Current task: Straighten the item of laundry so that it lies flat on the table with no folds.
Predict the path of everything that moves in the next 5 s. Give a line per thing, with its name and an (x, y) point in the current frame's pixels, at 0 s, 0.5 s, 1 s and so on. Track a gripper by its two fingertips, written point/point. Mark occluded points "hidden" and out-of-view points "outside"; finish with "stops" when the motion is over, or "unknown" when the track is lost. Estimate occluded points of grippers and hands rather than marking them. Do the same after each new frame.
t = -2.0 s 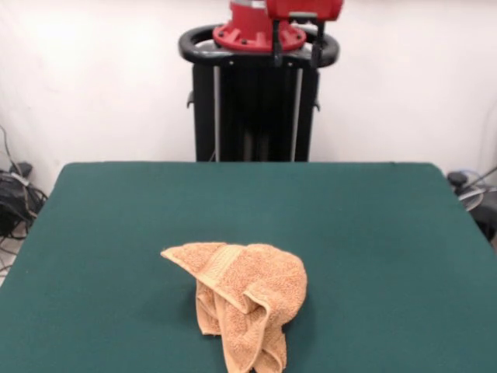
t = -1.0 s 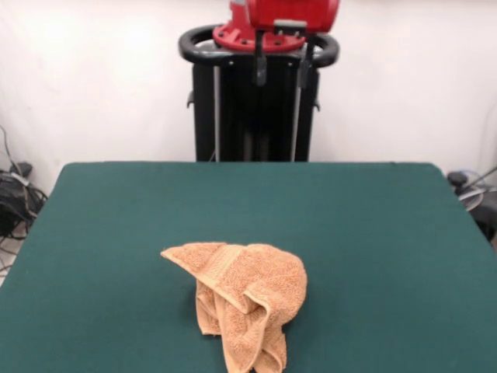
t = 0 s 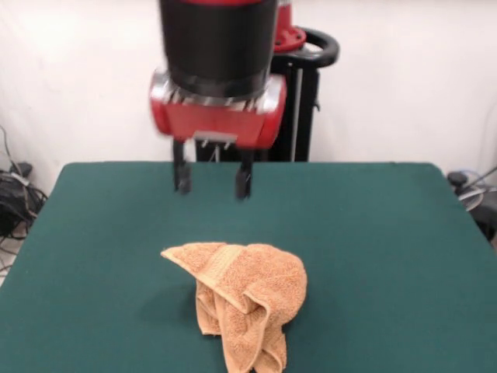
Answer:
gripper: (239, 191)/(199, 188) (195, 291)/(151, 287) (196, 335)/(152, 331) (192, 334)/(145, 329) (194, 313)/(145, 308) (209, 278)/(163, 274) (225, 247)/(184, 244) (230, 235)/(191, 233) (207, 239)/(169, 236) (181, 290)/(142, 286) (187, 316)/(150, 313)

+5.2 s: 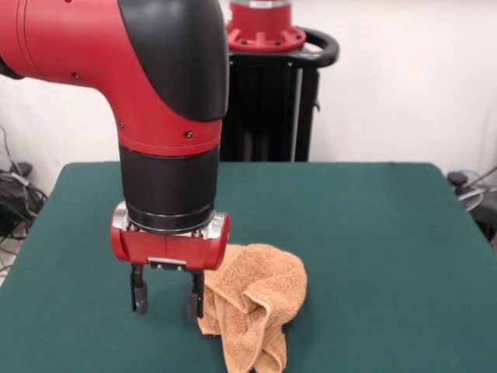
gripper: (191, 315)/(153, 312) (191, 324)/(153, 321) (199, 359)/(162, 357) (212, 341)/(176, 340) (225, 275)/(189, 274) (200, 259)/(163, 257) (176, 266)/(140, 264) (175, 274)/(140, 271) (176, 277)/(139, 275) (175, 287)/(137, 284) (151, 307)/(110, 304)

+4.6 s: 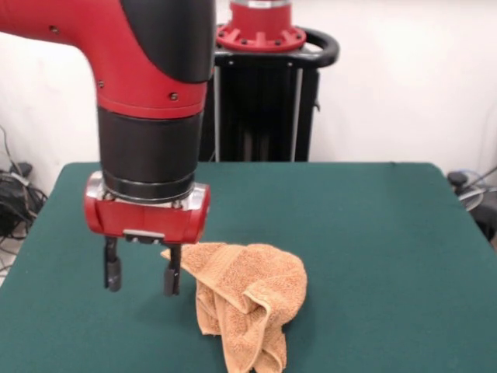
gripper: (163, 293)/(123, 290) (148, 321)/(106, 318) (152, 323)/(110, 320) (160, 305)/(117, 302) (181, 279)/(140, 277) (179, 281)/(138, 279) (177, 281)/(136, 278) (178, 267)/(137, 265) (185, 256)/(143, 253) (174, 257)/(132, 255) (188, 266)/(149, 265)

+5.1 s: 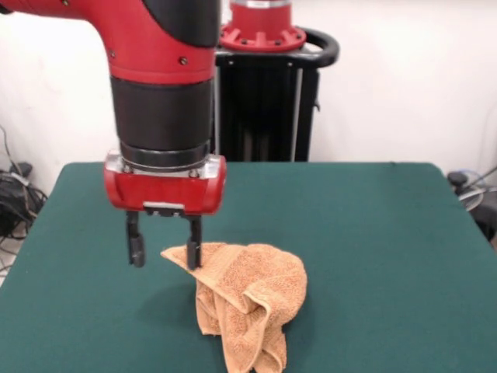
gripper: (188, 266)/(149, 265) (242, 207)/(209, 208) (238, 212)/(205, 213) (236, 221)/(203, 222) (234, 235)/(199, 235) (228, 245)/(193, 245) (221, 264)/(185, 264) (214, 287)/(178, 287) (208, 308)/(170, 308) (204, 317)/(166, 317) (212, 304)/(175, 304)

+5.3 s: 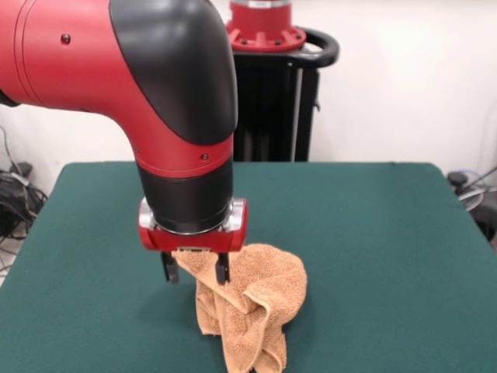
gripper: (220, 280)/(186, 281) (220, 253)/(187, 254) (209, 287)/(176, 287) (199, 320)/(165, 320) (190, 337)/(155, 335) (175, 361)/(138, 358) (187, 343)/(150, 342) (191, 311)/(155, 310) (186, 278)/(151, 277) (195, 263)/(162, 262) (199, 258)/(166, 257)

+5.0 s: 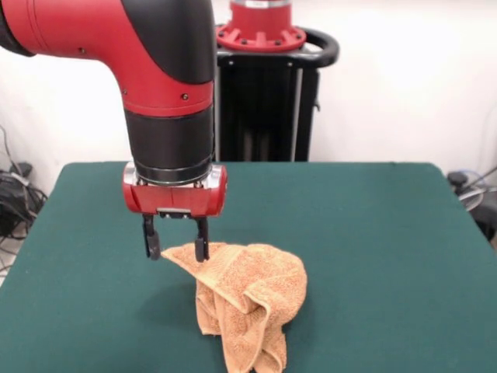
gripper: (200, 258)/(167, 257) (189, 251)/(154, 250) (174, 245)/(137, 243) (181, 246)/(146, 244) (202, 228)/(170, 228) (206, 213)/(174, 213) (201, 213)/(170, 212) (201, 214)/(169, 213) (199, 238)/(167, 237) (205, 251)/(174, 250) (206, 251)/(174, 251)

